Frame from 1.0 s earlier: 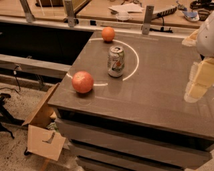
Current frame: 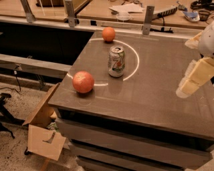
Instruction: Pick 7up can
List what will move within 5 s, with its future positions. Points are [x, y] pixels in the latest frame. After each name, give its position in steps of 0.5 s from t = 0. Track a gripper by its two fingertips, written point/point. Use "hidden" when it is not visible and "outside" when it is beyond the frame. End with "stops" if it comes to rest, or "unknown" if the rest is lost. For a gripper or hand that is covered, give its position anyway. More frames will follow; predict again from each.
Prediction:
7up can: [116, 62] [116, 62] [116, 62] [116, 62] [116, 62] [116, 62] [116, 62] [115, 61] [111, 60] [119, 50] [129, 40]
robot gripper: [180, 95]/[186, 44] [162, 86]/[178, 41] [151, 82]/[167, 38] [142, 82]/[159, 39] [131, 83]/[151, 43] [122, 84]/[141, 46] [114, 81]/[134, 48] [109, 74]/[123, 52] [108, 66]/[116, 55] [116, 56]/[125, 44] [126, 47]/[135, 35]

